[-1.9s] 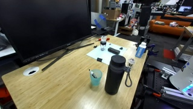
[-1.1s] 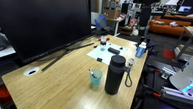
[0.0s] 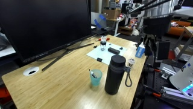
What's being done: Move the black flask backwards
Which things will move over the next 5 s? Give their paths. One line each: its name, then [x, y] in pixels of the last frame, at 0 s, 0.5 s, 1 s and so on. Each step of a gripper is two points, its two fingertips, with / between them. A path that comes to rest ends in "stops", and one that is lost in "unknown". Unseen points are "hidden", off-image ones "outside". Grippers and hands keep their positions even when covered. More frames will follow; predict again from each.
black flask: [115, 75] [115, 75] [115, 75] [115, 75] [115, 75] [115, 75] [115, 75] [115, 74] [115, 74] [113, 74] [110, 70]
black robot gripper: [156, 66]/[147, 55] [143, 74]/[137, 61] [135, 79]/[131, 66] [133, 78]/[129, 66] [127, 75]/[126, 64] [125, 76]/[125, 66] [124, 77]/[124, 67] [125, 76]/[125, 70] [125, 76]/[125, 71] [123, 75]/[124, 70] [120, 71]/[121, 66]

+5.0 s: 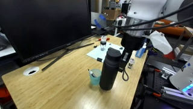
black flask: [110, 70] [105, 57] [107, 53] [101, 50] [94, 48] [87, 51] [85, 51] [84, 51] [85, 50] [87, 50] [87, 50]
teal plastic cup: [95, 77] [90, 73] stops
black and white marker: [93, 75] [88, 72] stops
black robot gripper: [120, 71]/[121, 66] [114, 57]/[117, 53] [115, 52]/[118, 49] [105, 46]/[108, 45] [95, 42]/[99, 42] [88, 45]/[92, 45] [85, 45]/[89, 45] [82, 44]/[90, 44] [77, 35]/[90, 36] [82, 25]/[96, 29] [82, 26]/[96, 30]

